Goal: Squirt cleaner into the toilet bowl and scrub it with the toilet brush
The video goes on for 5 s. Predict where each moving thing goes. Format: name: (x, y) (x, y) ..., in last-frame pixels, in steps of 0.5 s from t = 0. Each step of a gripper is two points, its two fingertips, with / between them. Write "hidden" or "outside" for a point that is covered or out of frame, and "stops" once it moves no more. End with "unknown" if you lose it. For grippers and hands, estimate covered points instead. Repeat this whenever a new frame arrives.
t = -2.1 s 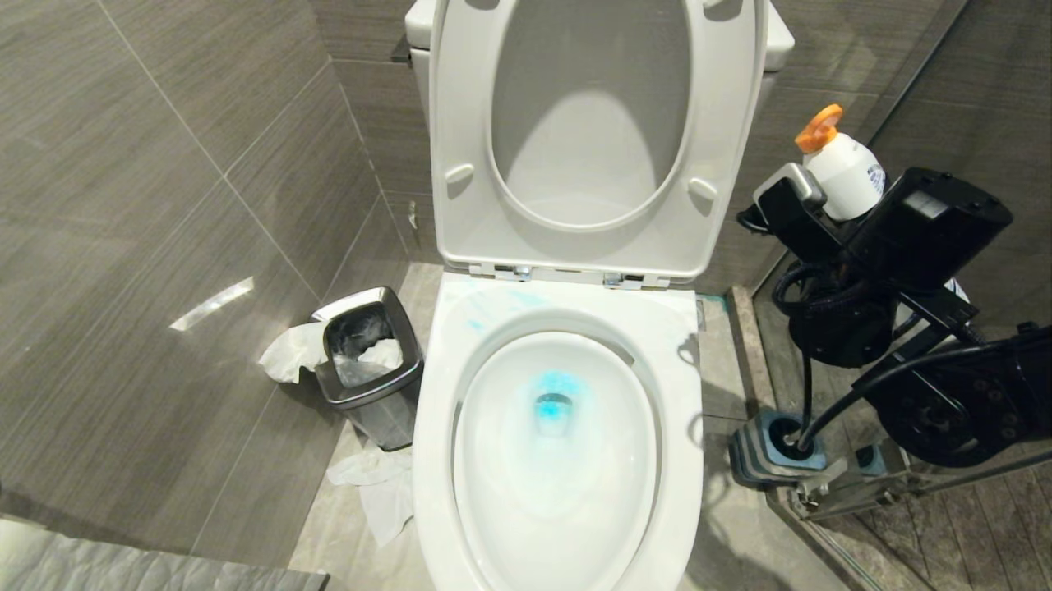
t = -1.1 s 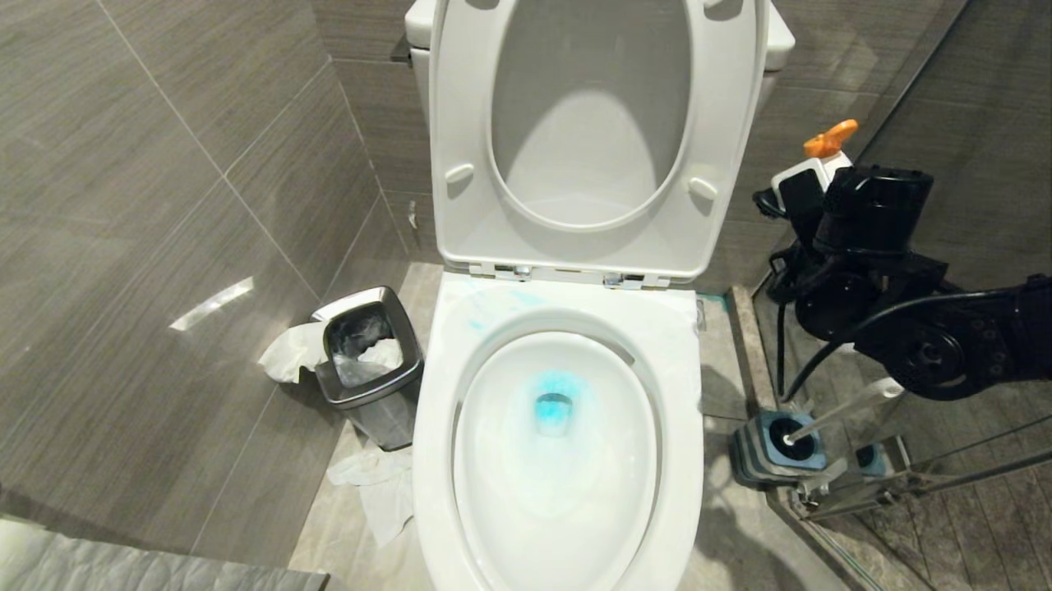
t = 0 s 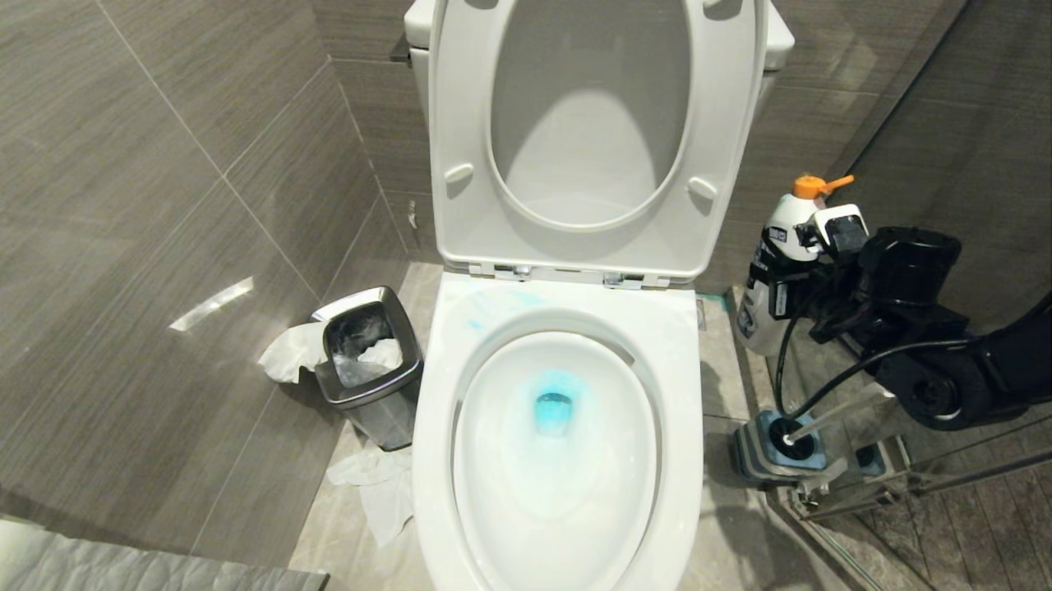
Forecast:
white cleaner bottle with orange nozzle: (782, 268) (756, 285) (745, 295) (734, 305) (723, 315) (720, 321) (720, 322) (718, 327) (717, 327) (712, 328) hidden
robot's right gripper: (775, 266)/(807, 261) (752, 283)/(781, 279) (738, 312)/(765, 309) (727, 314)/(753, 311) (718, 314)/(742, 311) (716, 318)/(740, 317) (716, 316)/(740, 315) (714, 323)/(737, 323) (711, 323)/(734, 322) (708, 327)/(731, 326) (709, 305)/(732, 304)

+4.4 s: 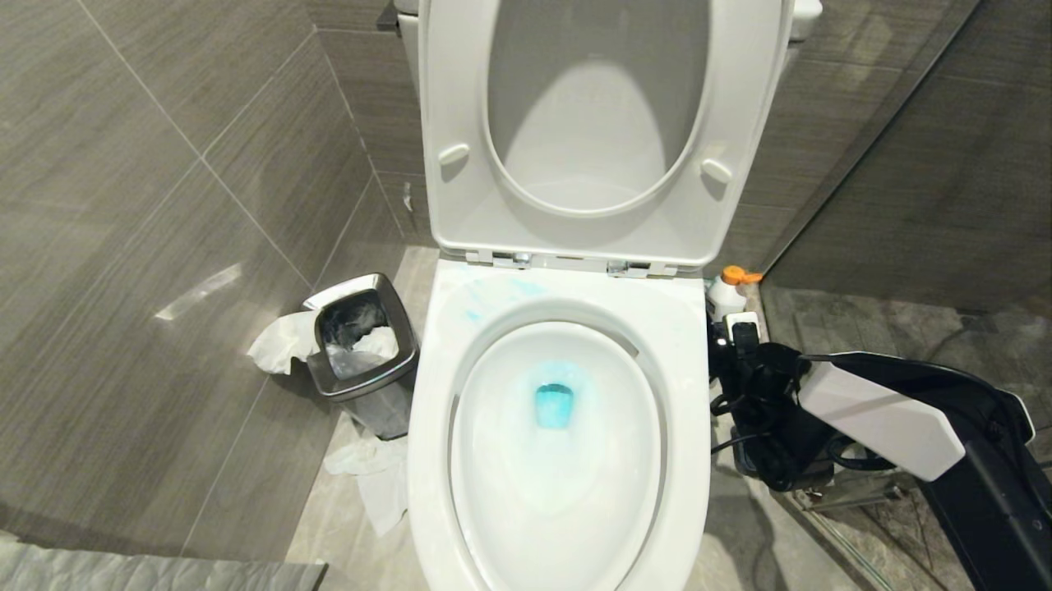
robot's right gripper: (708, 326)/(731, 325) (708, 311)/(731, 310) (709, 294)/(732, 293) (711, 271)/(735, 270) (708, 272)/(732, 270) (705, 271)/(728, 269) (707, 266)/(730, 264) (707, 273)/(731, 271) (703, 273)/(736, 270) (694, 282)/(745, 277) (704, 305)/(764, 297)

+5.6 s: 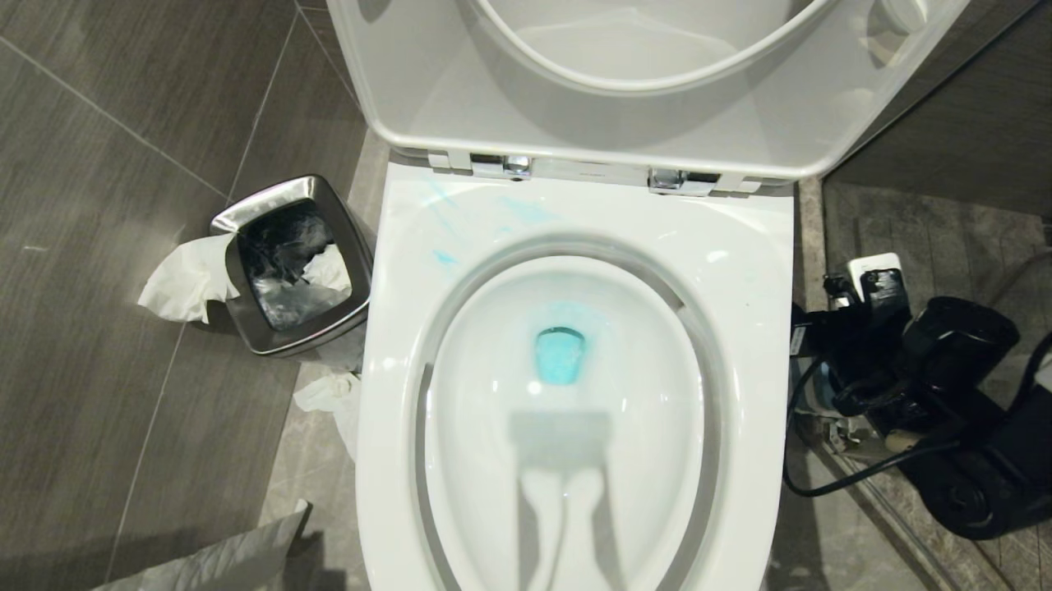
robot's right gripper: (777, 293)/(823, 287) (849, 243)/(851, 242) (872, 197)/(874, 196) (969, 217)/(970, 216) outside outside outside outside (1010, 446)/(1012, 446) (973, 440)/(1016, 443) (952, 458)/(1040, 465)

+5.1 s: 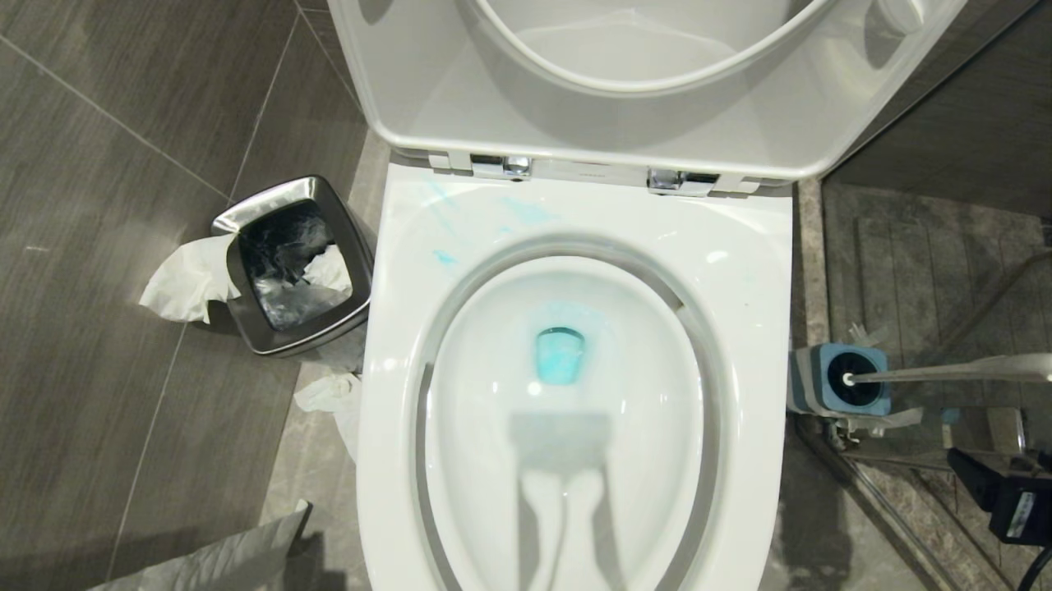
toilet brush with black bristles: (944, 373) (944, 373) (944, 373) (944, 373) (944, 371) (944, 366) (946, 357) (951, 351) (967, 344) (991, 325) (996, 274)
robot's right gripper: (954, 458)/(1045, 466) (950, 447)/outside (917, 413)/(1019, 420) (904, 389)/(1005, 392) (903, 367)/(1005, 366) (914, 357)/(983, 356) (938, 349)/(951, 349) (952, 348)/(966, 348) (979, 335)/(995, 335) (1033, 296)/(1050, 296) outside

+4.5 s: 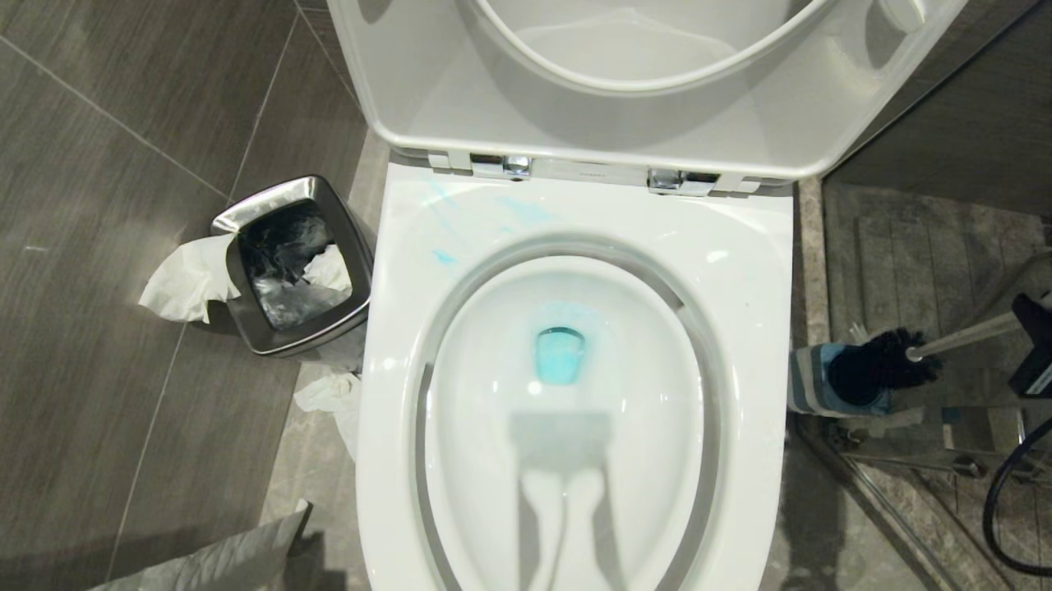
toilet brush with black bristles: (991, 328) (996, 277) (1000, 226) (973, 174) (932, 140) (959, 152) (1028, 190) (972, 159) (811, 111) (696, 135) (669, 144)
robot's right gripper: (1028, 302)/(1045, 302) outside outside outside outside outside outside outside outside outside outside

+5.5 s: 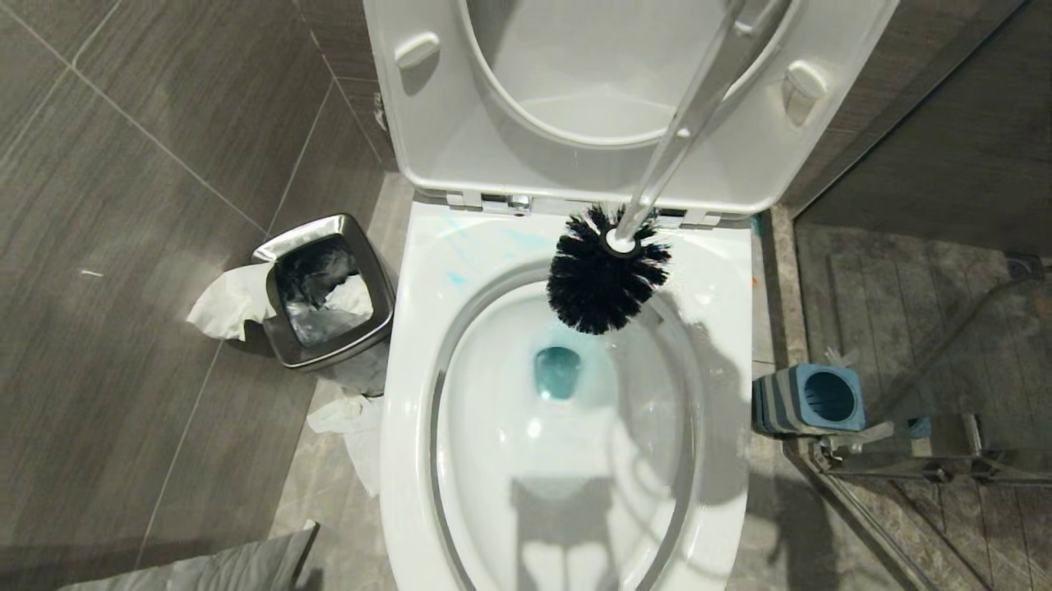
white cleaner bottle with orange nozzle: hidden (686, 337) (674, 361) (671, 368) (667, 376) (664, 382) hidden hidden hidden hidden hidden
toilet brush with black bristles: (672, 148) (686, 144) (723, 167) (677, 225) (630, 283) (586, 337) (576, 351) (565, 364) (560, 372) (570, 366) (580, 359)
robot's right gripper: outside outside outside (736, 26)/(759, 30) (636, 184)/(652, 185) (600, 250)/(613, 251) (574, 297)/(586, 297) (561, 326)/(571, 326) (561, 320)/(571, 321) (583, 263)/(596, 264) (591, 286)/(603, 286)

